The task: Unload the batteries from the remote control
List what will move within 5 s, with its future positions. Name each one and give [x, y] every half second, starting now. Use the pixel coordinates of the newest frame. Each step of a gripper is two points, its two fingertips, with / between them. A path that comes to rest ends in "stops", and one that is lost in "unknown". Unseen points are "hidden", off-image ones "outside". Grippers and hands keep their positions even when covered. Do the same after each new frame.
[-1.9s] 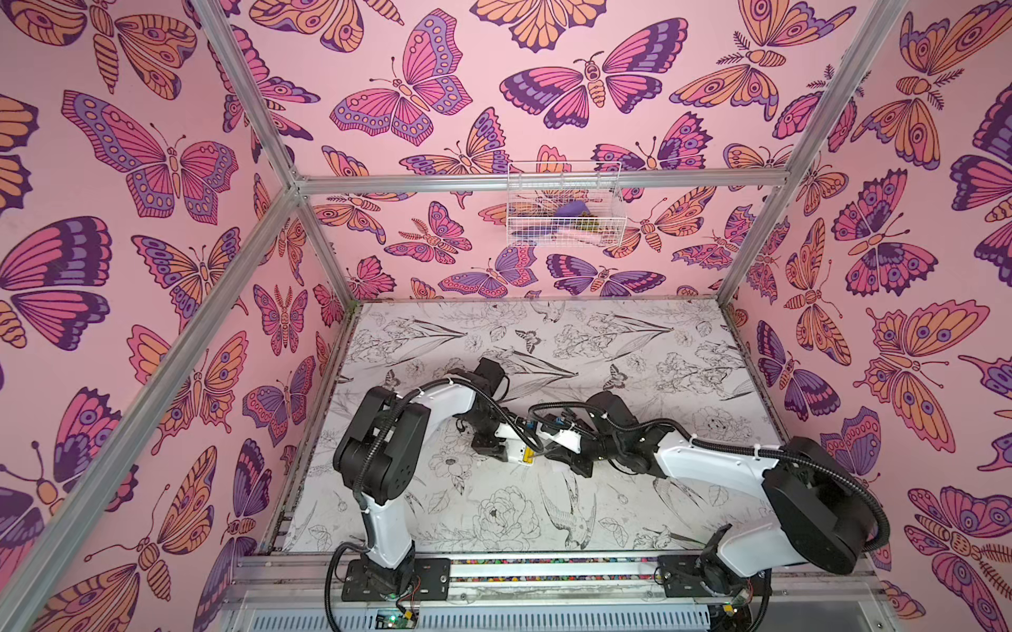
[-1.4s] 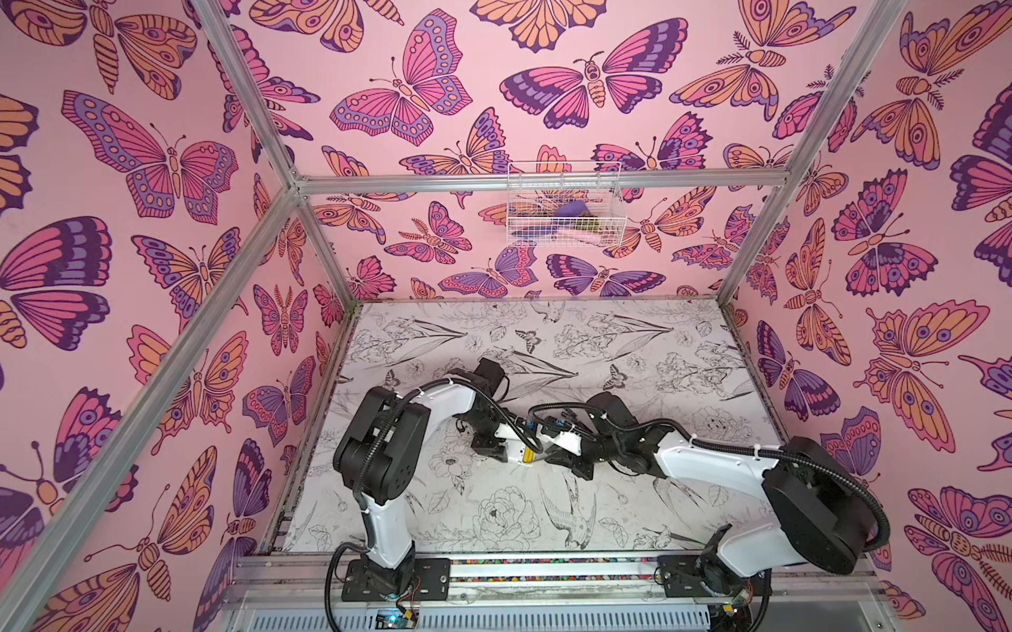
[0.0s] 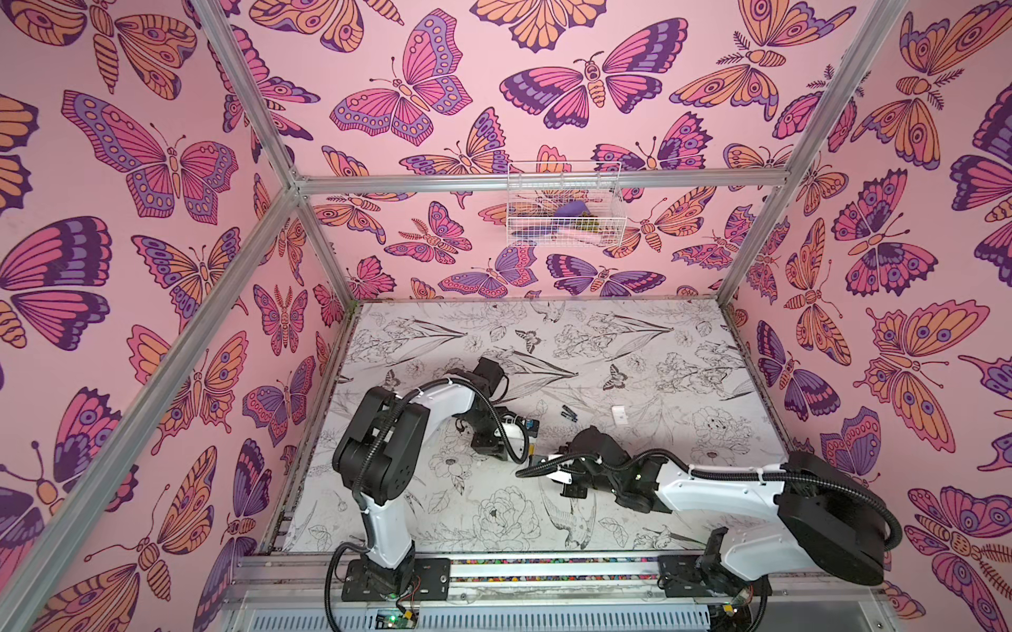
yellow battery: [533, 449] [540, 449] [548, 449] stops
clear-handled screwdriver: [546, 461] [555, 446] [563, 431] [572, 416] [564, 436] [554, 441] hidden hidden hidden hidden hidden
left gripper: [504, 460]/[509, 438] [505, 459]/[509, 437] [505, 458]/[508, 436] [506, 457]/[508, 434] [510, 462]/[510, 437] [521, 460]/[518, 438] [527, 453]/[521, 435] [528, 453]/[522, 434] [527, 452]/[521, 434] [527, 451]/[520, 433] [516, 445]/[514, 427]
right gripper: [550, 472]/[555, 460] [560, 456]/[564, 445] [569, 440]/[574, 430] [579, 423]/[584, 416] [566, 438]/[568, 430] [557, 442]/[558, 433] [549, 439]/[550, 430] [547, 436]/[549, 428] [547, 432]/[549, 424] [547, 428]/[549, 420] [560, 423]/[561, 414]

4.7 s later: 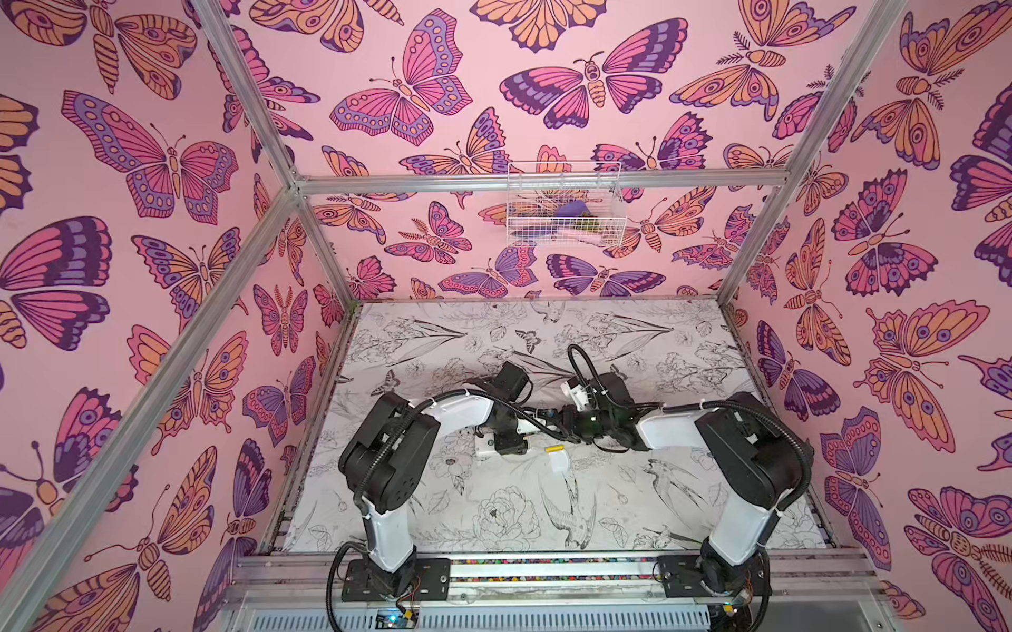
left gripper: [527, 450]/[520, 433] [509, 441]/[510, 423] [491, 432]/[500, 414] [473, 423]/[490, 404] [466, 421]/[484, 401] [459, 419]/[478, 397] [457, 411]/[470, 387] [459, 420]/[468, 395] [454, 425]/[459, 403] [446, 434]/[451, 409] [444, 425]/[448, 400]
right gripper: [547, 427]/[549, 419] [569, 421]/[569, 411] [591, 416]/[589, 404] [613, 411]/[609, 397] [608, 414]/[603, 401] [602, 417]/[598, 404] [609, 403]/[602, 384] [651, 403]/[658, 379] [670, 412]/[677, 390] [658, 408]/[663, 387] [658, 408]/[663, 387]

